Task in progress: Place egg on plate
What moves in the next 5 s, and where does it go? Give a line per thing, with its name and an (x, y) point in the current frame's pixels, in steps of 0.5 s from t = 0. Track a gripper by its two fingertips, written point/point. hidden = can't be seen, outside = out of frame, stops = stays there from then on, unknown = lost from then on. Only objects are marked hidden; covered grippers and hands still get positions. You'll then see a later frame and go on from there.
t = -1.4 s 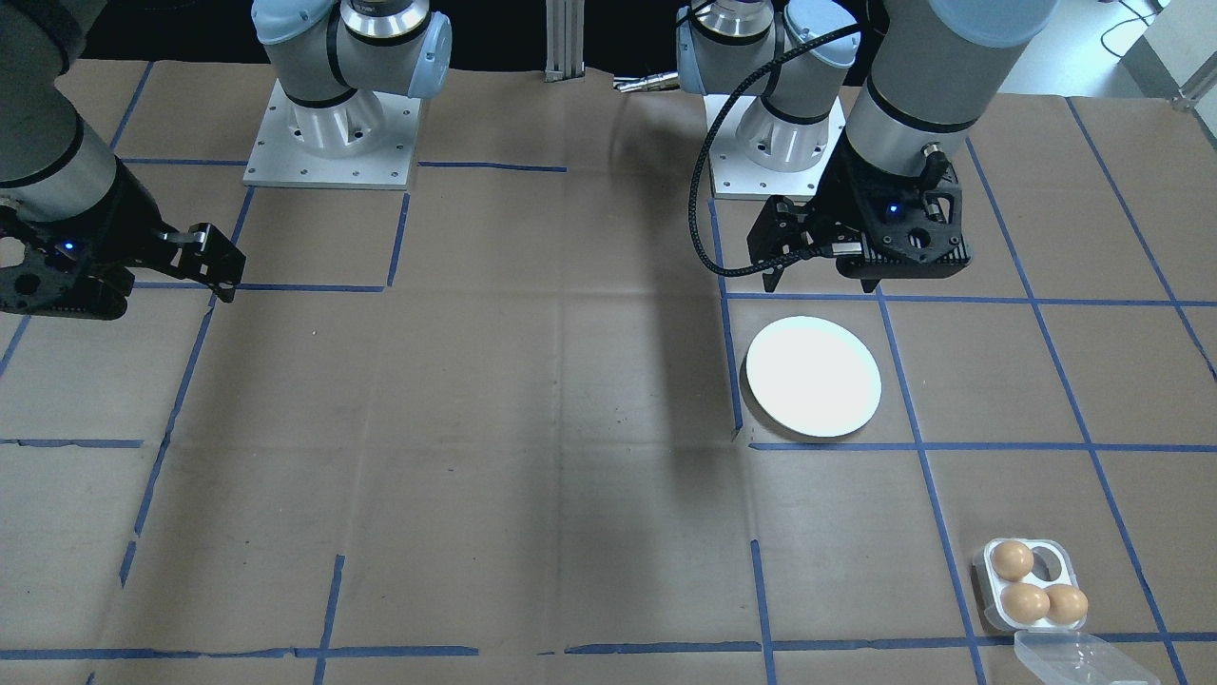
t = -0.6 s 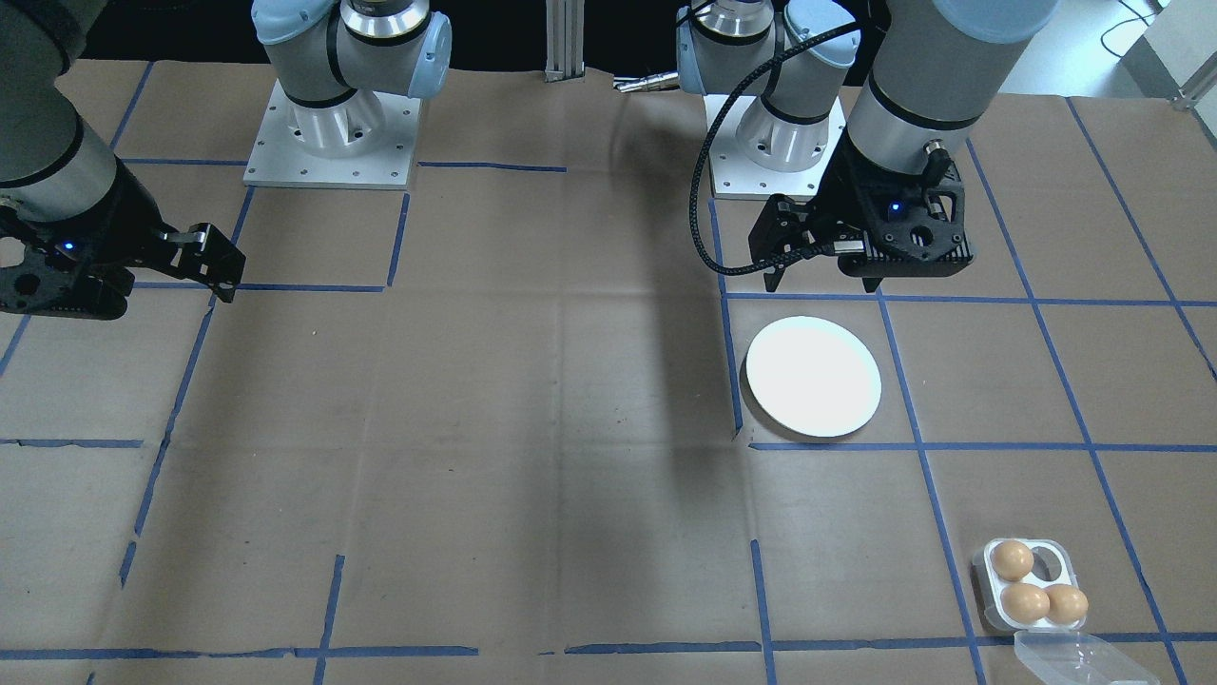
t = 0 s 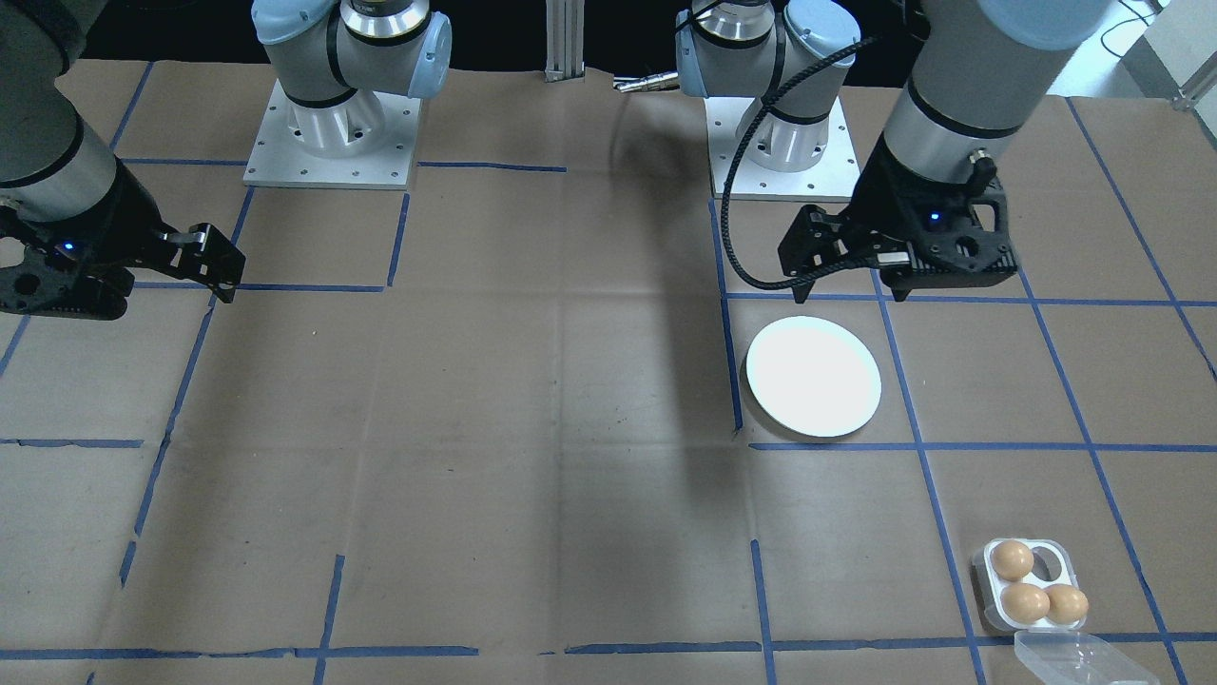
robot's left gripper: (912, 299)/(821, 303) (1044, 338)/(954, 343) (1173, 437)/(1081, 438) (1164, 528)/(1079, 522) (1104, 547)/(1027, 540) (1062, 557)/(988, 552) (1050, 559)/(985, 555) (1044, 564)/(993, 561) (1041, 564)/(995, 560) (1027, 561)/(1007, 560) (1023, 560)/(1021, 560)

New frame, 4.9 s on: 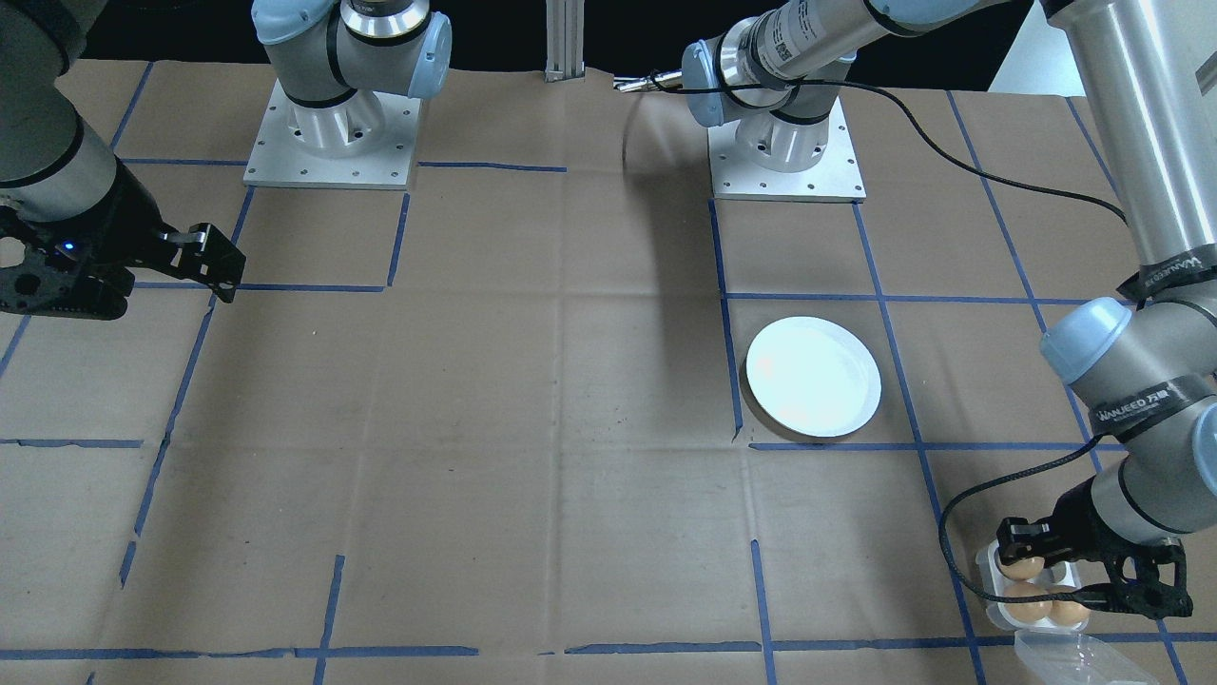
brown egg: (1021, 561) (991, 507) (961, 453) (928, 405) (882, 398) (836, 391) (815, 395) (818, 408) (820, 419) stops
robot's left gripper: (1023, 560)/(1019, 560) (1039, 539)/(1039, 539) (1027, 461)/(1027, 461) (890, 380)/(890, 380) (829, 363)/(818, 364) (849, 362)/(786, 365) (875, 355)/(807, 359) (933, 362)/(859, 367) (1045, 435)/(967, 441) (1126, 495)/(1041, 489) (1195, 520)/(1103, 482)

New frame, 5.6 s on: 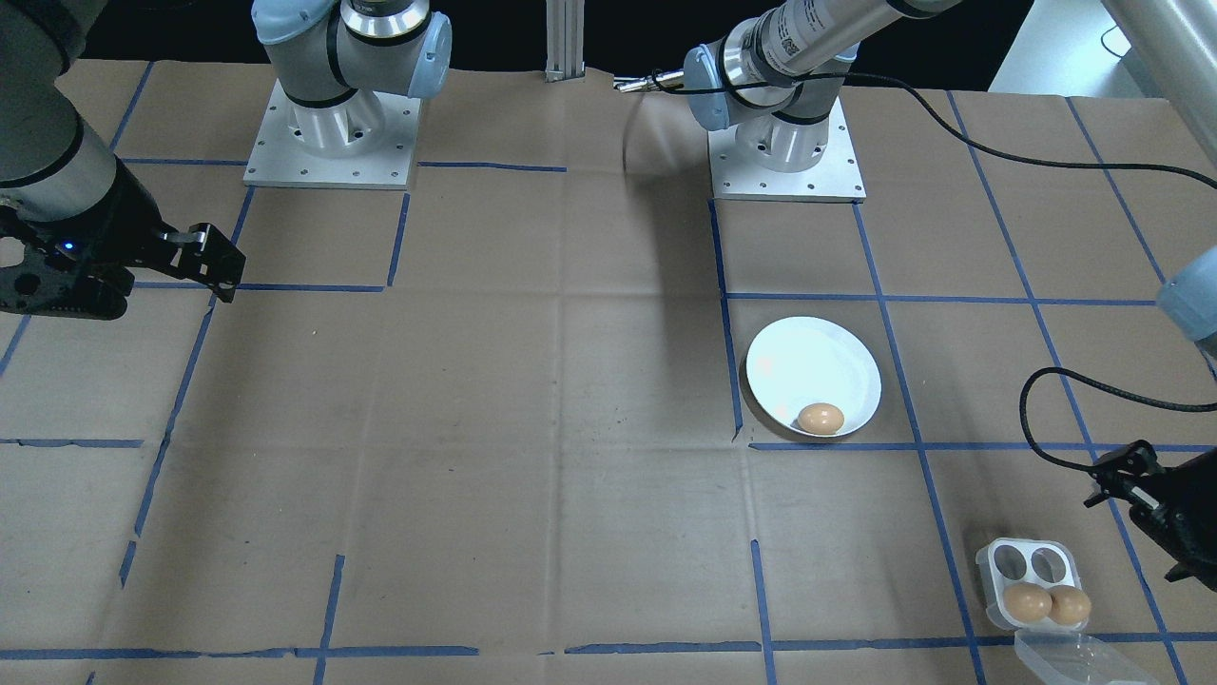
brown egg: (1067, 603) (1067, 603) (1067, 603) (1067, 603) (1068, 605) (1070, 607) (1074, 604) (1090, 583) (1045, 494) (981, 389) (859, 331)
robot's left gripper: (1170, 569)/(1096, 504) (1121, 604)/(1061, 533) (1096, 627)/(1041, 557) (1086, 627)/(1034, 561) (1081, 624)/(1042, 575) (1079, 624)/(1052, 592) (1077, 621)/(1058, 599) (1098, 605)/(1078, 583) (1086, 506)/(1063, 486) (977, 385)/(953, 373) (868, 331)/(847, 327)

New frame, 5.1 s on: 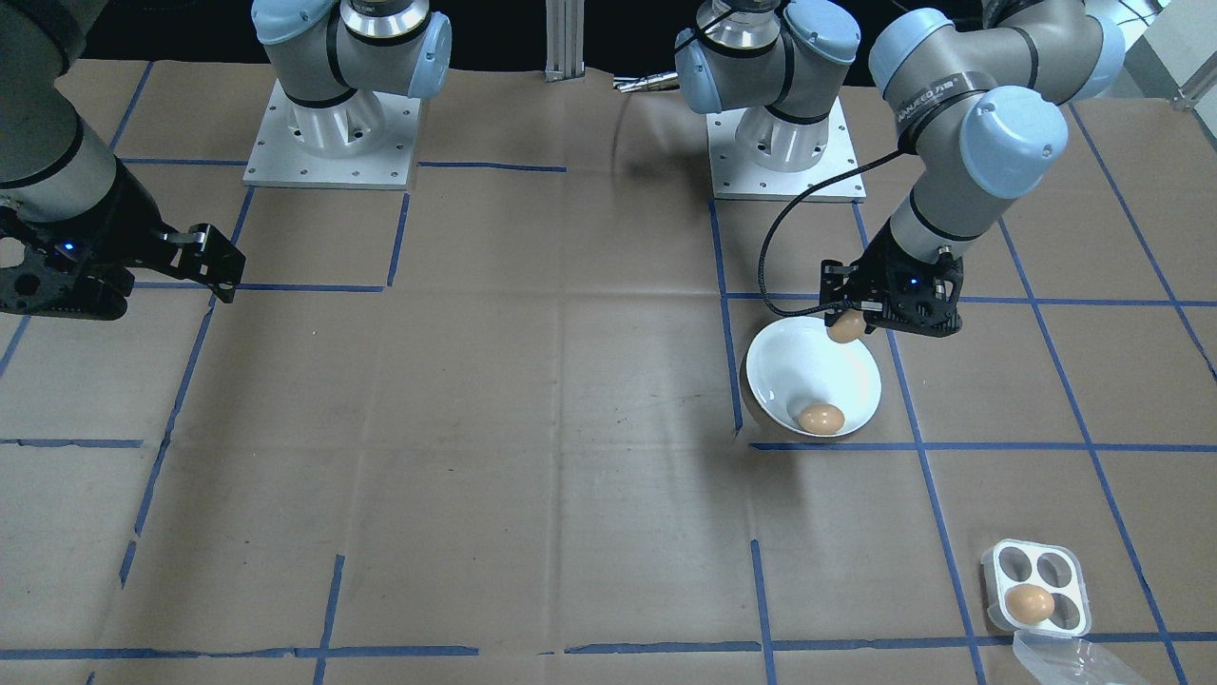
brown egg: (846, 325) (831, 337) (815, 348) (814, 348) (819, 342) (824, 337) stops
robot's left gripper: (861, 330)/(841, 326) (824, 330)/(802, 328) (846, 351)/(784, 347) (867, 357)/(801, 354) (920, 339)/(846, 336) (1001, 379)/(925, 383) (1117, 517)/(1033, 520) (1140, 593)/(1060, 589) (1098, 595)/(1024, 590) (1075, 600)/(1003, 596) (1055, 603)/(1008, 600)

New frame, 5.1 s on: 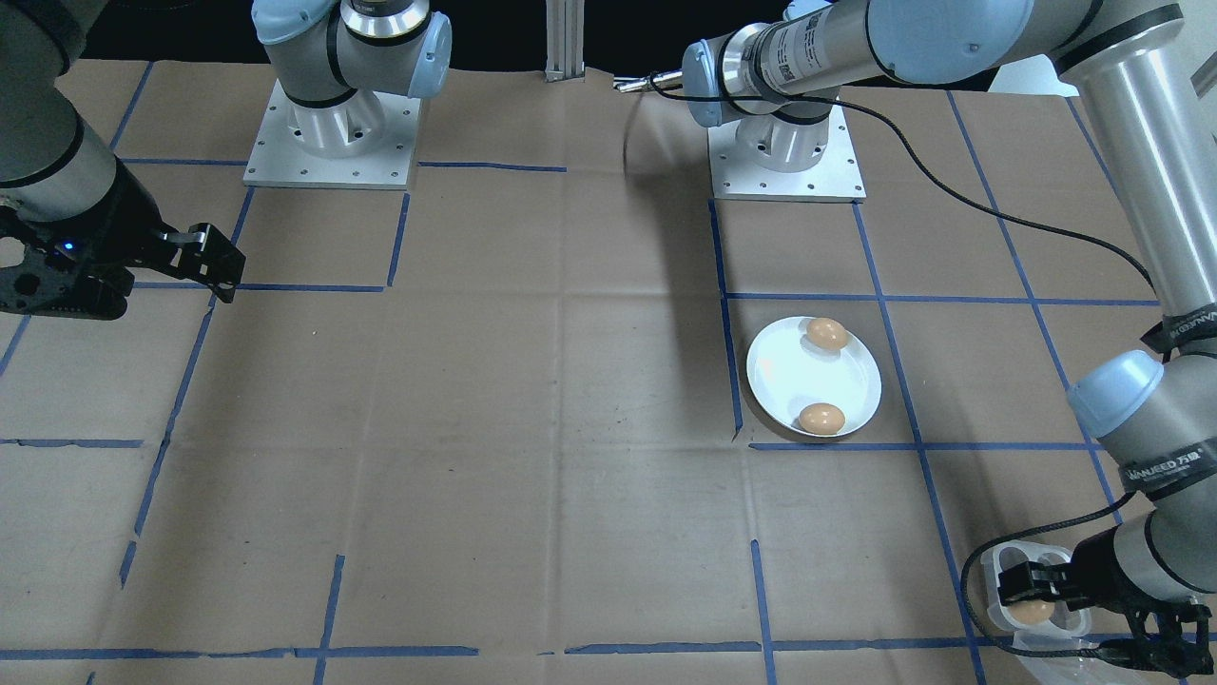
brown egg: (1029, 603) (1034, 603) (1040, 603) (1055, 567) (1047, 511) (959, 447) (872, 382) (809, 346) (792, 366) (779, 390) (776, 396)
robot's left gripper: (1055, 604)/(1009, 600) (1054, 607)/(1017, 604) (1037, 605)/(1035, 605) (1051, 572)/(1050, 572) (1033, 472)/(1032, 472) (905, 353)/(904, 353) (824, 335)/(824, 335) (825, 350)/(774, 358) (840, 347)/(778, 357) (894, 308)/(821, 320) (912, 259)/(831, 276)

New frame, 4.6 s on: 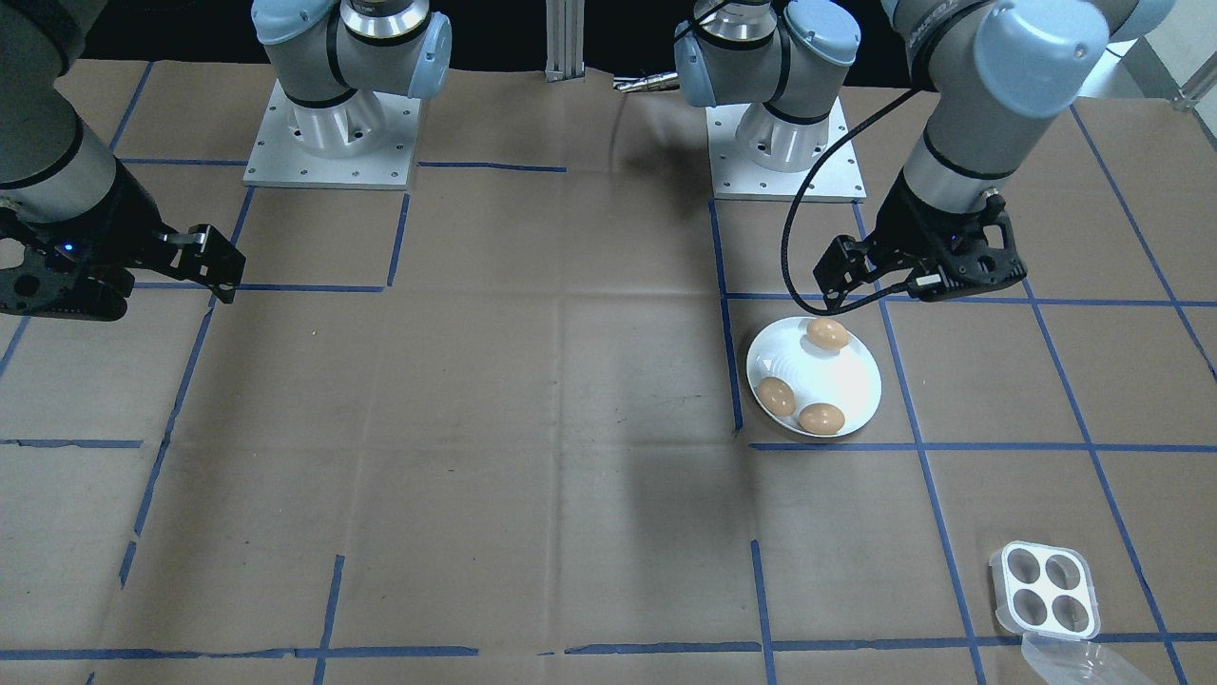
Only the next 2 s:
robot's left gripper: (906, 294)/(831, 307) (907, 252)/(825, 269) (872, 242)/(785, 257) (852, 252)/(765, 264) (854, 252)/(767, 264)

